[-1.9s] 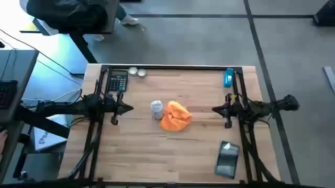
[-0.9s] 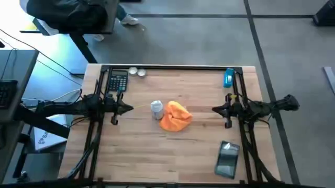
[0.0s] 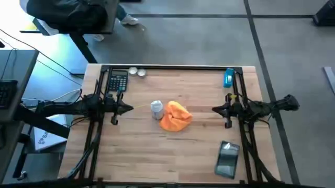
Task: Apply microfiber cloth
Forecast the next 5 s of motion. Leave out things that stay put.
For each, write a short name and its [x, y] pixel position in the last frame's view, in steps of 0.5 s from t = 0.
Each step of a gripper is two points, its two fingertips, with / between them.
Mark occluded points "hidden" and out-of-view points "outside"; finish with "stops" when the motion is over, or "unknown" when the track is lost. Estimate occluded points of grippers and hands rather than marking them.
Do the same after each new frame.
left gripper: [133, 108]/[133, 109] [132, 104]/[132, 105] [125, 97]/[125, 98] [116, 97]/[116, 98] [128, 107]/[128, 108] [133, 106]/[133, 107] [137, 105]/[137, 106] [137, 105]/[137, 106] [132, 109]/[132, 110] [131, 112]/[131, 113] [130, 115]/[130, 116]

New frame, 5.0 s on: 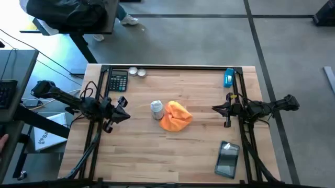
left gripper: [130, 115]/[130, 116] [131, 115]/[131, 116] [131, 114]/[131, 115] [132, 111]/[132, 113] [143, 111]/[143, 112] [150, 110]/[150, 111] [154, 112]/[154, 113] [157, 118]/[157, 119] [167, 123]/[167, 127] [180, 128]/[178, 134] [185, 128]/[184, 136]

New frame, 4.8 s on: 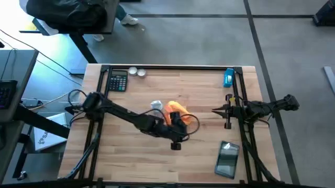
orange microfiber cloth: [175, 117] [175, 117] [175, 117] [175, 120] [171, 127] [161, 131] [151, 129] [141, 127] [133, 127] [129, 130] [129, 130]
left gripper: [187, 131]/[185, 138] [183, 124]/[182, 133] [180, 120]/[180, 128] [180, 126]/[180, 128] [173, 132]/[172, 134] [160, 133]/[159, 136] [147, 132]/[146, 134] [134, 131]/[133, 133] [130, 135]/[129, 137] [133, 139]/[132, 143] [146, 136]/[145, 143]
right gripper: [212, 109]/[211, 111] [212, 109]/[211, 111] [212, 109]/[211, 111] [212, 109]/[211, 111] [212, 109]/[212, 111] [212, 109]/[212, 111] [210, 110]/[210, 112] [209, 111]/[209, 112] [210, 120]/[211, 123] [213, 132]/[216, 138] [218, 141]/[220, 146]

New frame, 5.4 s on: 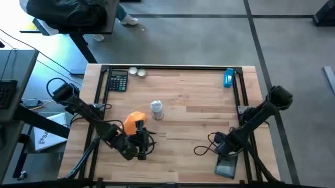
black smartphone: [227, 160] [219, 151] [211, 142] [208, 139] [203, 128] [202, 116] stops
small white bottle: [157, 110] [157, 110] [157, 110] [157, 110] [157, 110] [157, 110] [157, 110] [157, 110] [157, 110] [158, 111] [164, 115]
left gripper: [155, 133]/[155, 143] [150, 135]/[151, 144] [145, 137]/[146, 146] [143, 135]/[145, 144] [143, 134]/[145, 143] [142, 132]/[144, 140] [143, 127]/[146, 135] [140, 125]/[143, 133] [134, 116]/[136, 124] [134, 116]/[137, 124] [136, 120]/[138, 129]
right gripper: [221, 147]/[224, 152] [213, 138]/[216, 144] [205, 129]/[207, 135] [202, 132]/[204, 138] [198, 119]/[200, 125] [196, 106]/[197, 112] [173, 93]/[174, 102] [161, 95]/[160, 105] [153, 95]/[153, 105] [154, 103]/[155, 109] [160, 109]/[159, 114]

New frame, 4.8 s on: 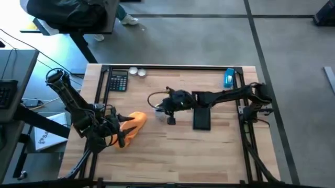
small white bottle: [160, 112] [169, 119] [174, 123] [174, 124] [174, 124] [173, 125] [173, 126] [173, 126] [169, 129] stops
left gripper: [135, 118]/[137, 126] [138, 123]/[140, 132] [141, 125]/[144, 134] [145, 123]/[148, 131] [148, 121]/[152, 129] [149, 120]/[152, 128] [149, 120]/[153, 127] [149, 119]/[153, 127] [151, 119]/[155, 126] [152, 119]/[155, 126] [156, 120]/[159, 128]
right gripper: [155, 106]/[156, 111] [166, 113]/[164, 119] [174, 117]/[171, 125] [178, 118]/[175, 127] [179, 119]/[178, 129] [178, 120]/[177, 130] [177, 121]/[177, 130] [176, 121]/[176, 130] [174, 124]/[174, 133] [173, 126]/[173, 134] [176, 124]/[176, 133]

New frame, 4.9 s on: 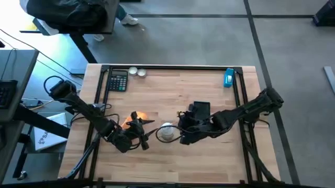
black smartphone: [202, 116] [202, 116] [202, 116] [202, 116] [202, 116] [202, 116] [202, 116] [202, 116] [196, 113] [191, 110] [188, 106]
left gripper: [155, 121]/[158, 128] [160, 120]/[163, 127] [159, 121]/[162, 129] [158, 122]/[161, 130] [155, 123]/[157, 132] [142, 126]/[143, 134] [144, 116]/[146, 123] [150, 108]/[152, 115] [155, 102]/[156, 109] [160, 99]/[161, 105] [167, 97]/[167, 104]
right gripper: [177, 124]/[177, 133] [171, 125]/[172, 133] [176, 125]/[177, 133] [180, 124]/[182, 133] [188, 126]/[190, 134] [195, 132]/[197, 138] [200, 122]/[202, 128] [200, 113]/[201, 120] [194, 108]/[194, 115] [191, 106]/[191, 112] [193, 104]/[193, 110]

